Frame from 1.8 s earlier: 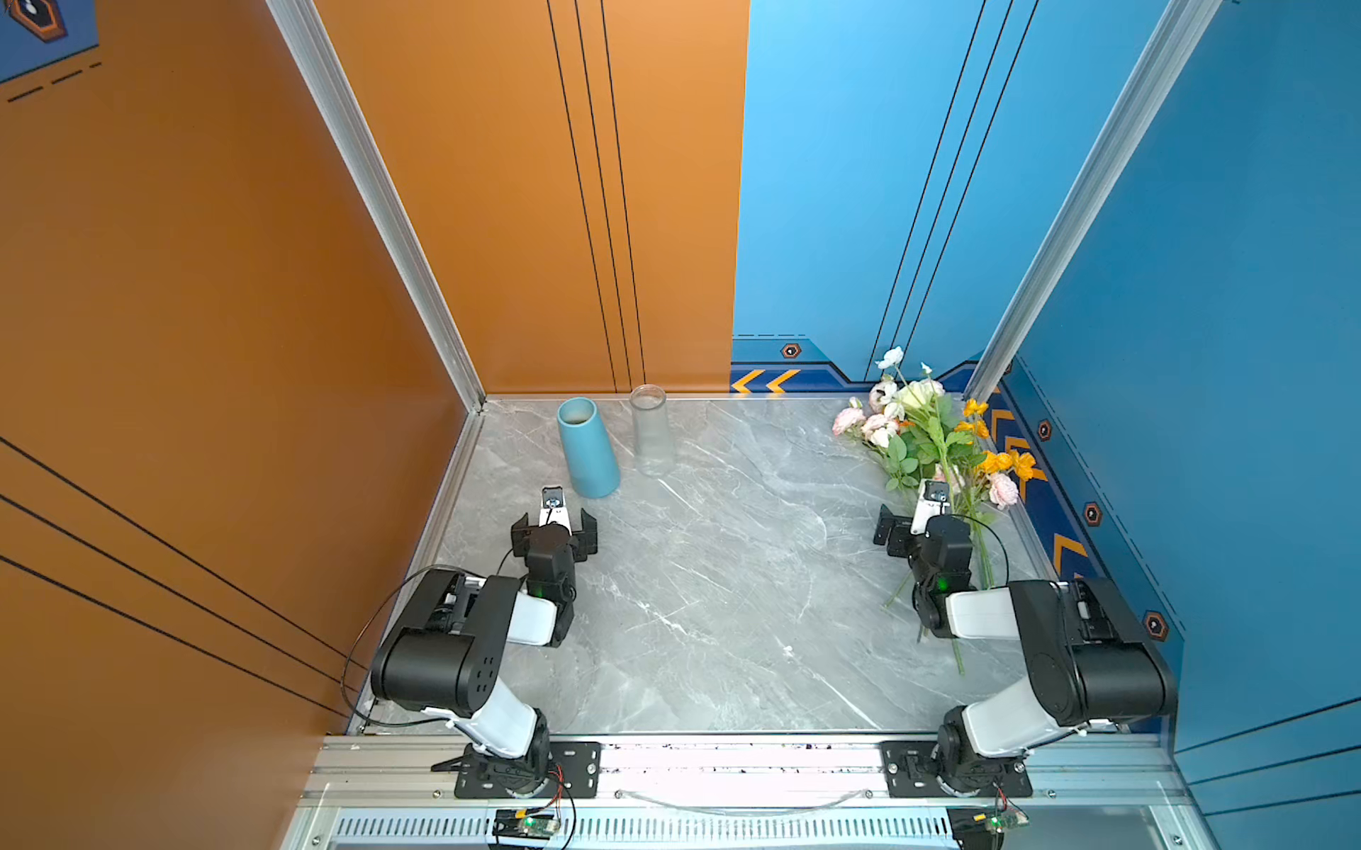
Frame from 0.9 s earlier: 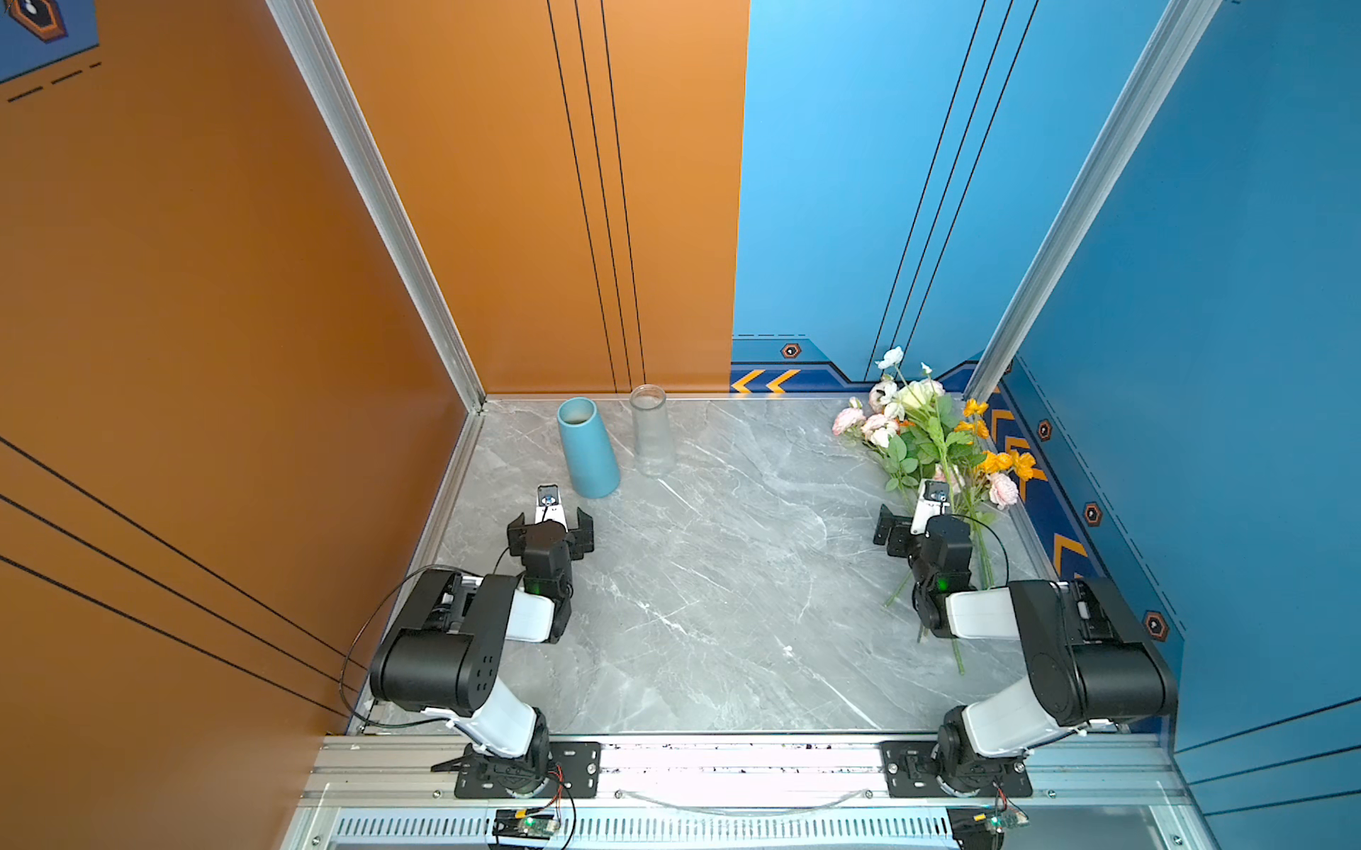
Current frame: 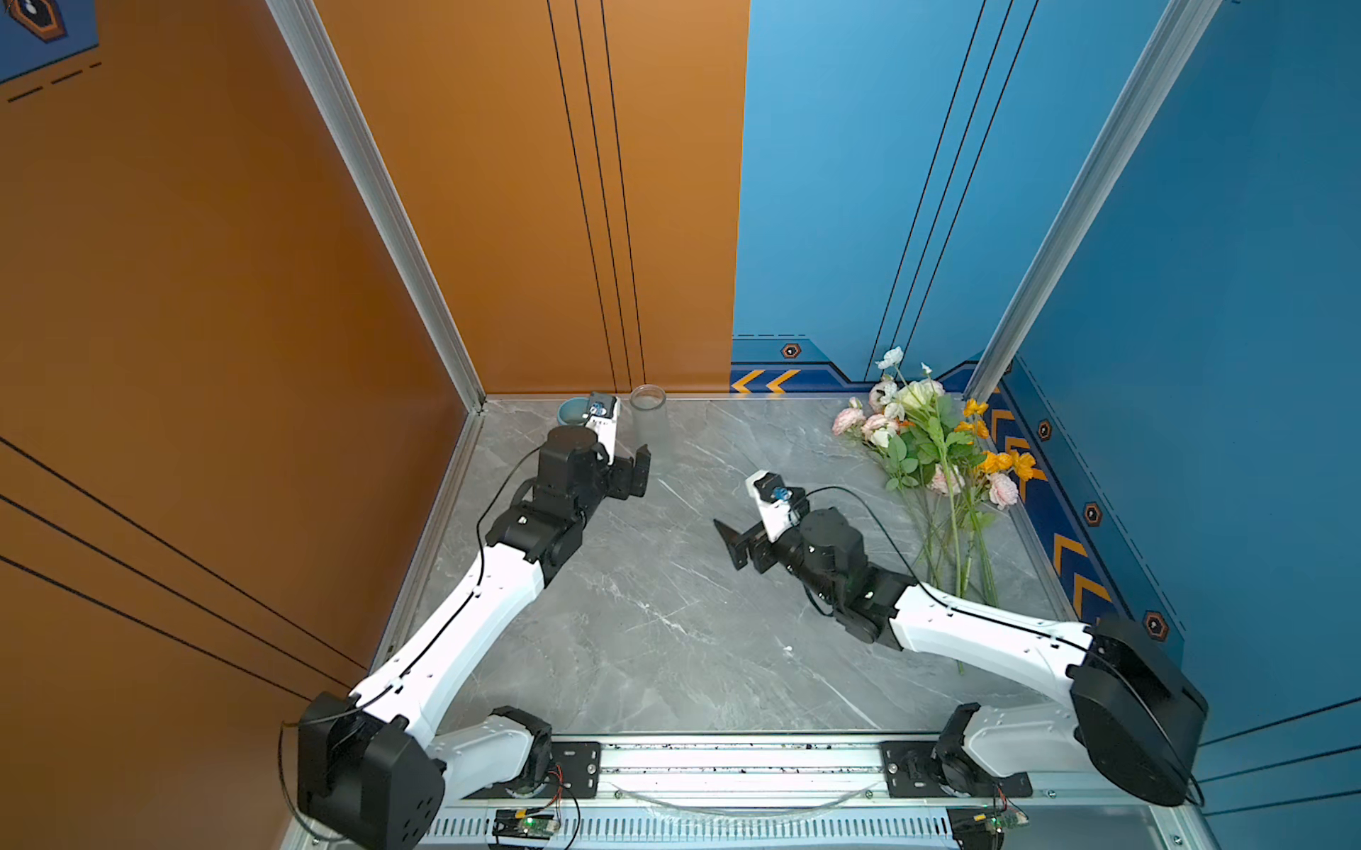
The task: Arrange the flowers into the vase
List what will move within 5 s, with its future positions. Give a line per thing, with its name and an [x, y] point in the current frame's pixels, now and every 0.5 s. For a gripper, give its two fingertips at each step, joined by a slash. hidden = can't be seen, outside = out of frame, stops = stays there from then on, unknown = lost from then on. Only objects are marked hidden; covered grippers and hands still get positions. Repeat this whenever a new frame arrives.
clear glass vase: [653, 429] [653, 429] [653, 429] [653, 429] [653, 429] [653, 429] [675, 446] [714, 486] [736, 524] [736, 540] [736, 540]
robot's left gripper: [587, 435]/[645, 448] [620, 398]/[672, 413] [625, 400]/[675, 412] [624, 398]/[673, 405] [631, 400]/[674, 405] [636, 401]/[670, 404] [656, 417]/[690, 424] [715, 445]/[751, 461] [728, 494]/[764, 513] [723, 503]/[759, 521] [716, 493]/[768, 518]
robot's right gripper: [717, 522]/[764, 489] [698, 558]/[740, 518] [709, 541]/[752, 506] [707, 547]/[748, 511] [706, 549]/[747, 513] [705, 550]/[745, 513] [726, 532]/[769, 504] [762, 511]/[810, 494] [805, 558]/[852, 536] [814, 586]/[859, 563] [814, 588]/[860, 565]

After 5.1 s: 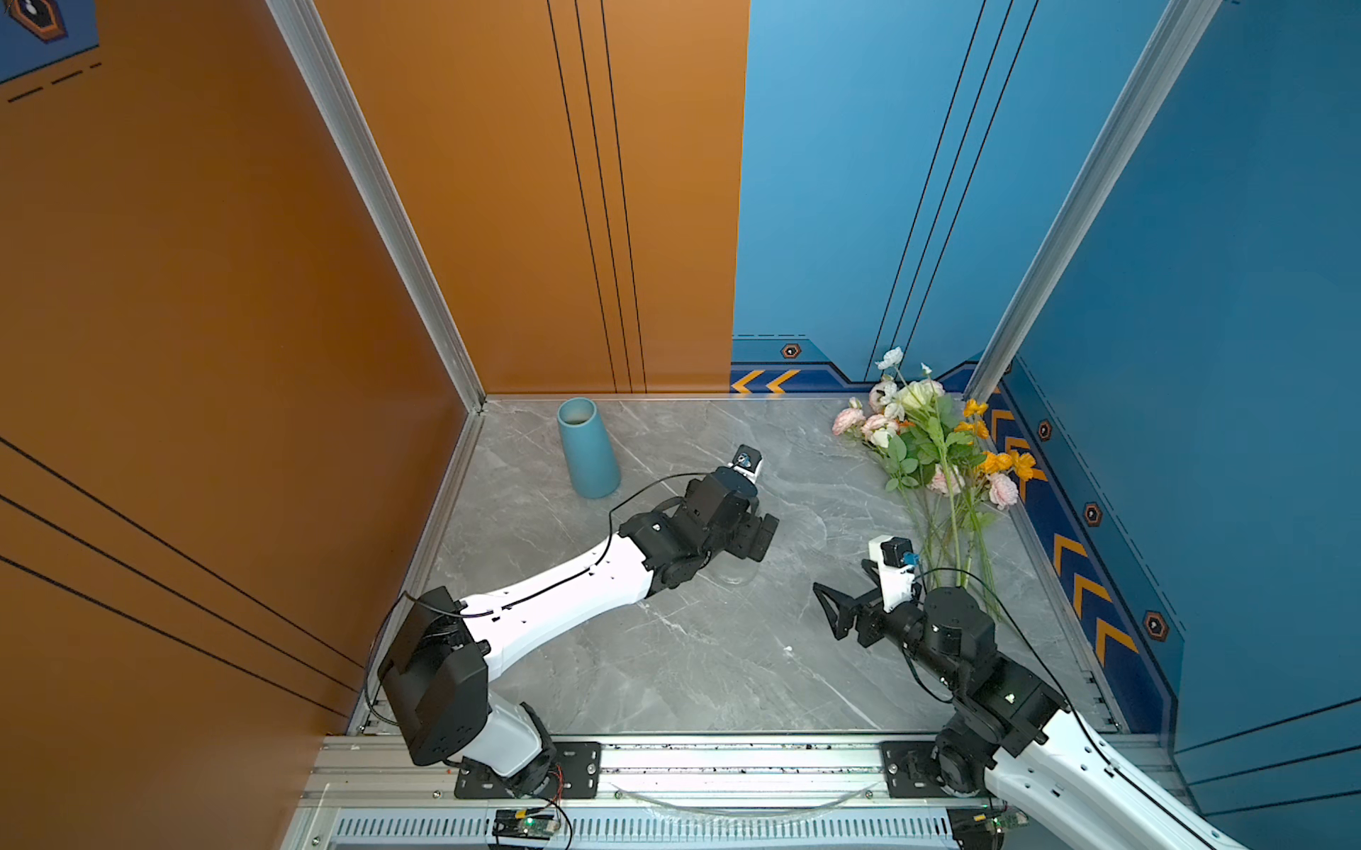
single white rose: [936, 493] [936, 493] [936, 493] [936, 493] [936, 493] [936, 493] [925, 496] [920, 489] [915, 412] [911, 300] [884, 279]
robot's left gripper: [717, 493]/[769, 519] [732, 444]/[778, 499] [785, 524]/[802, 590] [802, 526]/[820, 596] [800, 524]/[818, 593] [802, 527]/[820, 596] [804, 531]/[821, 599] [804, 533]/[821, 602] [780, 507]/[803, 578] [701, 436]/[730, 495] [685, 430]/[710, 481]
robot's right gripper: [815, 587]/[861, 565] [890, 516]/[942, 529] [943, 482]/[975, 496] [927, 486]/[947, 493] [912, 501]/[931, 507] [915, 502]/[931, 506] [920, 505]/[922, 505] [916, 482]/[918, 482] [895, 411]/[898, 411] [871, 334]/[874, 333] [841, 312]/[843, 311]

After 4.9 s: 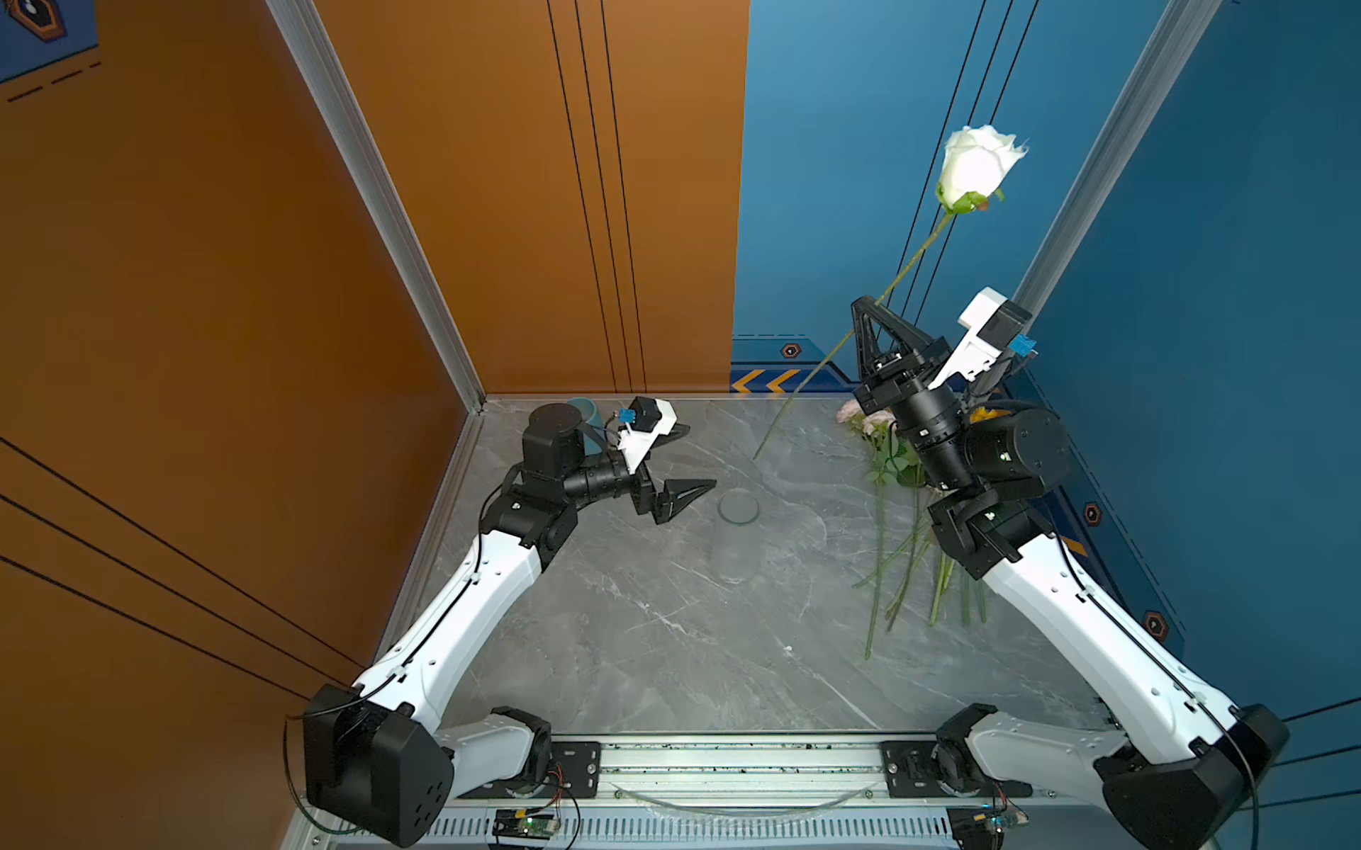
single white rose: [897, 266] [831, 331] [767, 403] [743, 432] [754, 439] [741, 436] [726, 431] stops
robot's left gripper: [688, 431]/[713, 482] [682, 429]/[706, 479] [683, 430]/[706, 479] [684, 429]/[708, 477] [685, 429]/[708, 477] [686, 430]/[709, 477] [697, 434]/[720, 481] [738, 455]/[759, 508] [753, 473]/[778, 527] stops
robot's right gripper: [859, 302]/[861, 301] [800, 350]/[802, 349] [751, 415]/[753, 414] [733, 442]/[735, 441] [731, 451]/[741, 446] [736, 453]/[765, 441] [793, 465]/[834, 462] [883, 491]/[918, 503] [868, 490]/[897, 497] [874, 497]/[892, 501] [875, 499]/[881, 501]

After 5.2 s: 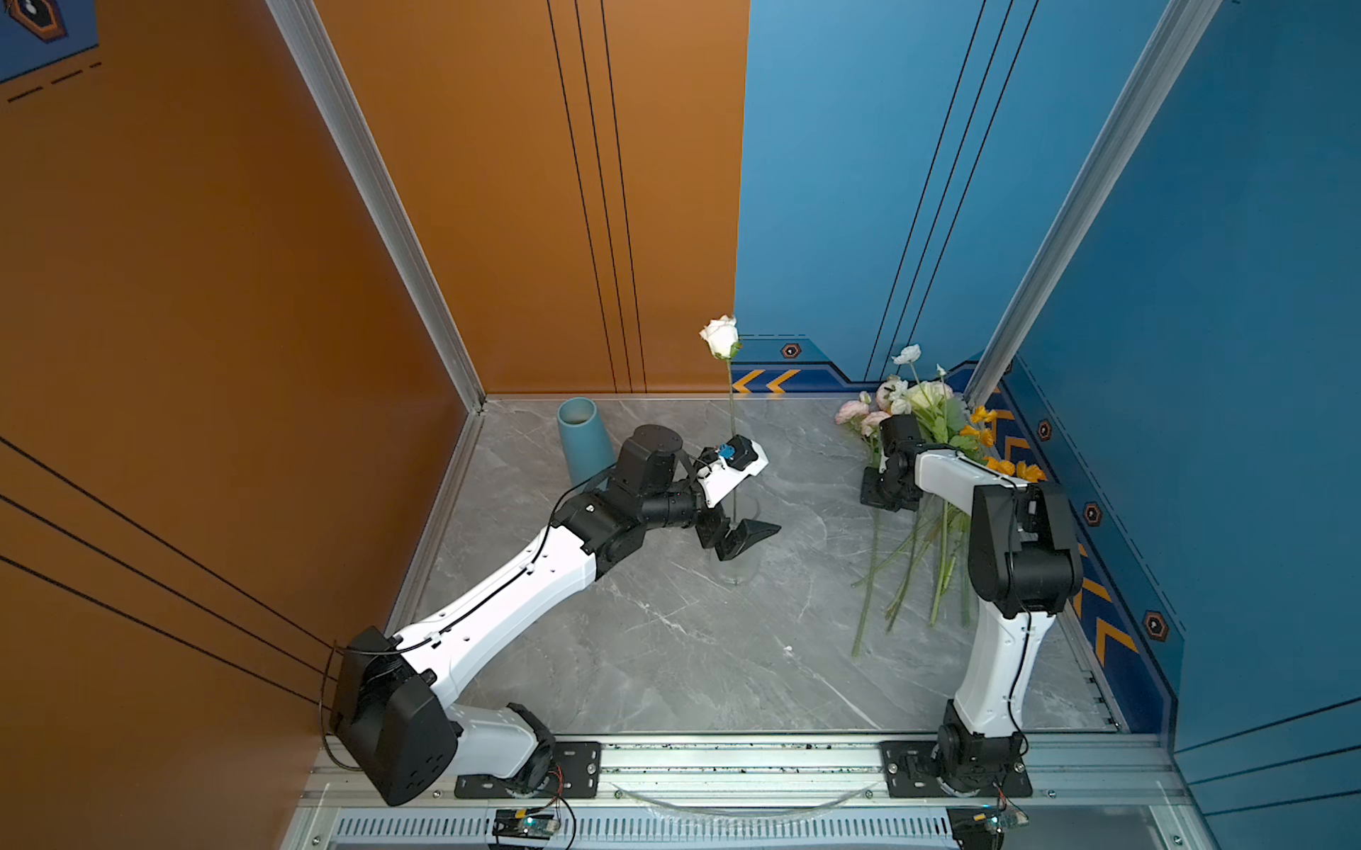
single white rose: [727, 431] [727, 431] [727, 431] [727, 431] [727, 431] [727, 431] [727, 431] [727, 431] [741, 431] [768, 437] [777, 439]
pink rose spray with leaves: [876, 484] [867, 472] [875, 418] [890, 232] [836, 202] [789, 238] [810, 206] [784, 290] [760, 347] [751, 369] [761, 372]
robot's left gripper: [753, 475]/[777, 528] [751, 473]/[776, 526] [705, 442]/[733, 494] [674, 429]/[699, 477] [666, 428]/[691, 472] [662, 426]/[687, 471] [662, 423]/[687, 468] [664, 425]/[688, 469] [674, 431]/[696, 474] stops
robot's right gripper: [875, 500]/[878, 500] [863, 495]/[865, 495] [871, 444]/[874, 444] [868, 323]/[870, 323] [815, 322]/[818, 322] [779, 342]/[782, 341] [791, 323]/[794, 322] [772, 390]/[775, 390] [762, 422]/[765, 421] [744, 437]/[746, 437] [729, 444]/[754, 438]

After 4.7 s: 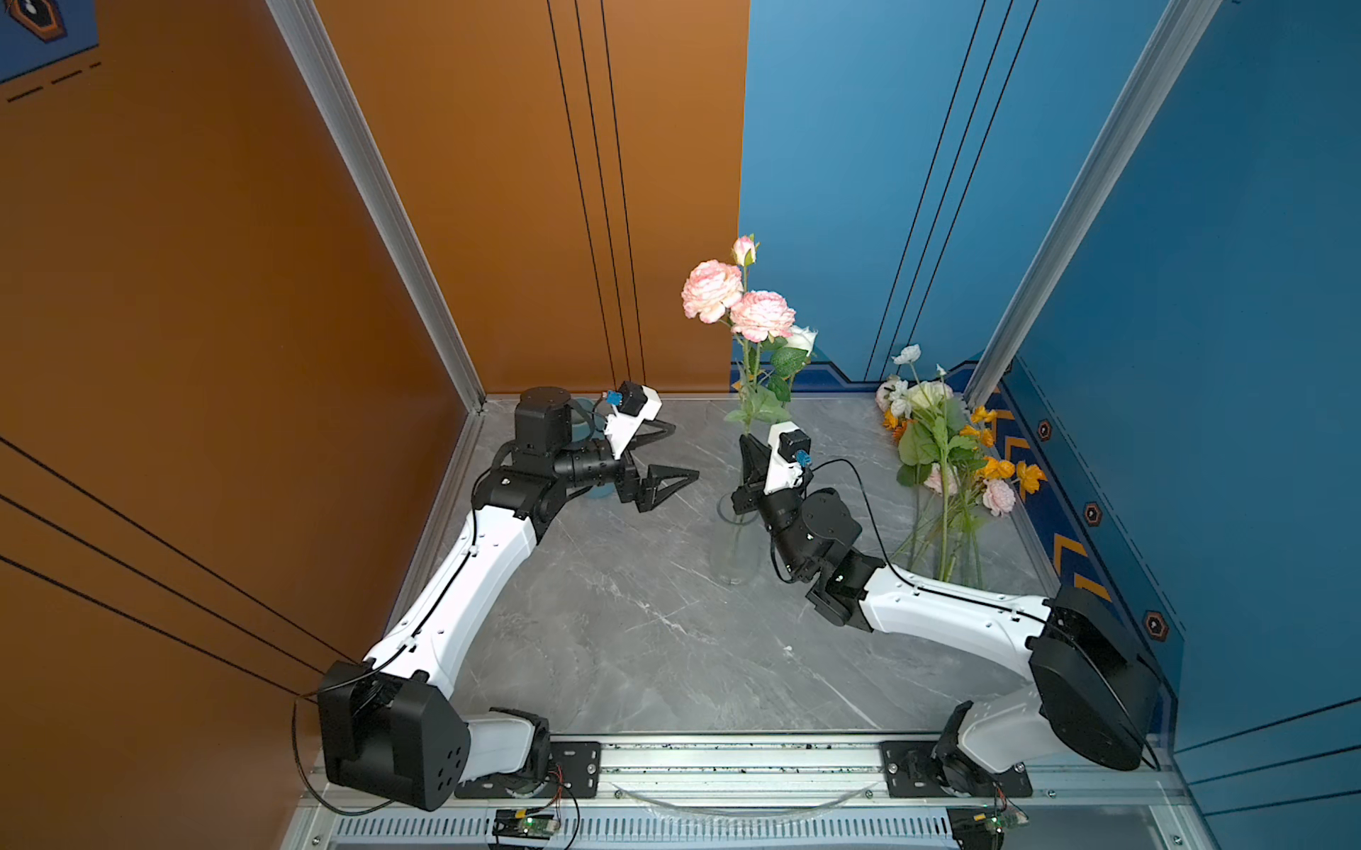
white poppy spray: [925, 455] [925, 455] [925, 455] [925, 455] [925, 455] [926, 455] [933, 448] [939, 416] [945, 385] [953, 342] [941, 297]
robot's left gripper: [675, 431]/[697, 475] [676, 431]/[697, 475] [710, 447]/[728, 496] [785, 506]/[800, 571] [789, 515]/[804, 580] [787, 520]/[801, 585] [786, 522]/[800, 586] [786, 523]/[800, 587] [783, 524]/[796, 589] [712, 447]/[735, 506] [689, 434]/[715, 486]
robot's right gripper: [743, 438]/[746, 437] [728, 447]/[761, 438] [838, 443]/[882, 448] [950, 490]/[971, 500] [937, 484]/[953, 490] [940, 496]/[953, 500] [940, 502]/[943, 503] [926, 471]/[929, 472] [913, 450]/[916, 451] [905, 433]/[908, 434] [845, 395]/[848, 394]

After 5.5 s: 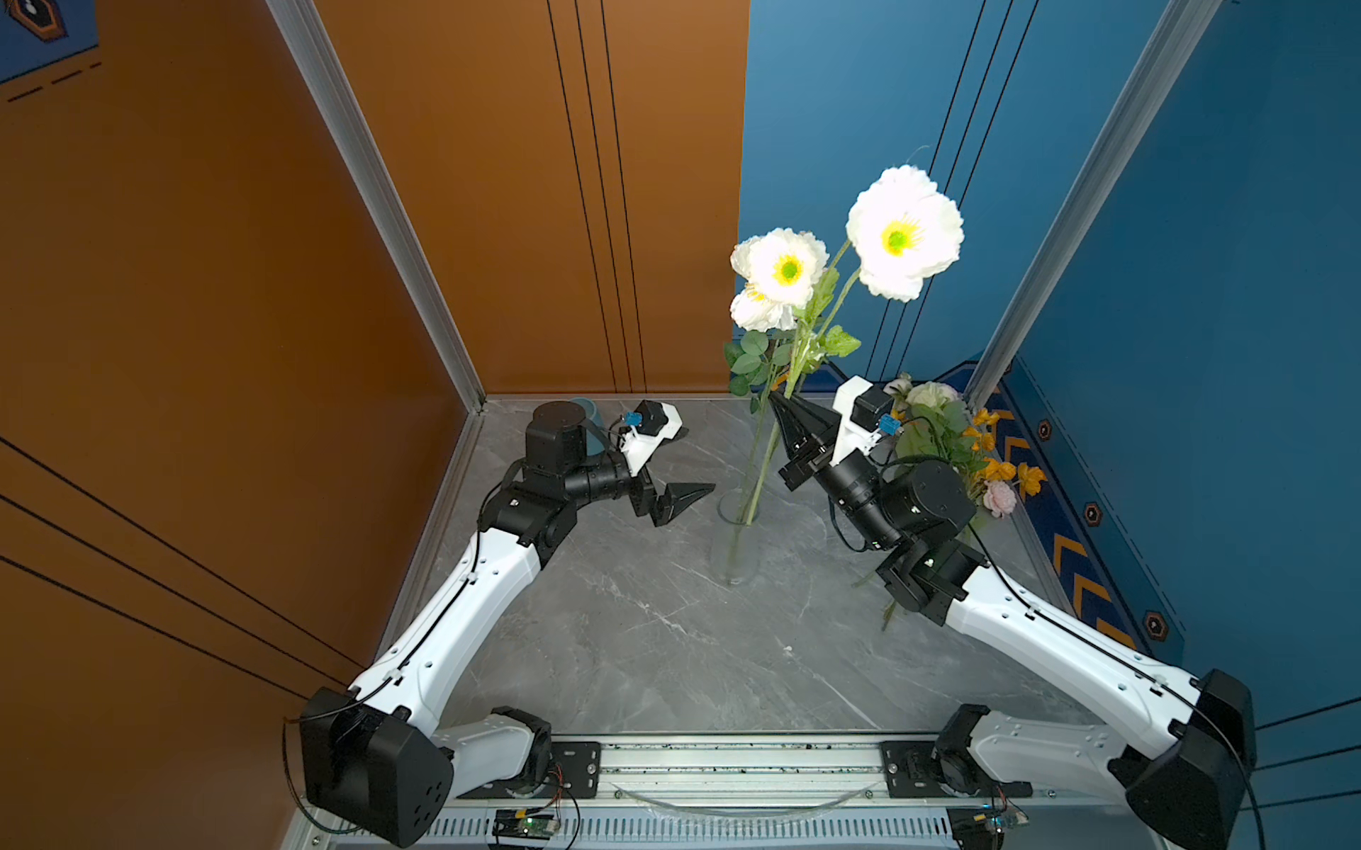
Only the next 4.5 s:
white poppy spray: [829, 306] [741, 331] [676, 361] [668, 380] [668, 397] [676, 431] [674, 429] [676, 443] [678, 458] [680, 472]
robot's left gripper: [687, 433]/[711, 485] [686, 433]/[710, 485] [678, 435]/[702, 480] [657, 425]/[682, 466] [655, 423]/[679, 464] [655, 421]/[679, 462] [655, 421]/[679, 462] [666, 424]/[691, 466] [682, 442]/[710, 490] [643, 489]/[681, 536]
robot's right gripper: [774, 393]/[778, 391] [742, 393]/[746, 391] [715, 413]/[718, 410] [707, 437]/[709, 434] [709, 449]/[713, 446] [711, 456]/[725, 445] [738, 467]/[780, 436] [900, 456]/[950, 469] [898, 474]/[942, 493] [951, 507]/[978, 526]

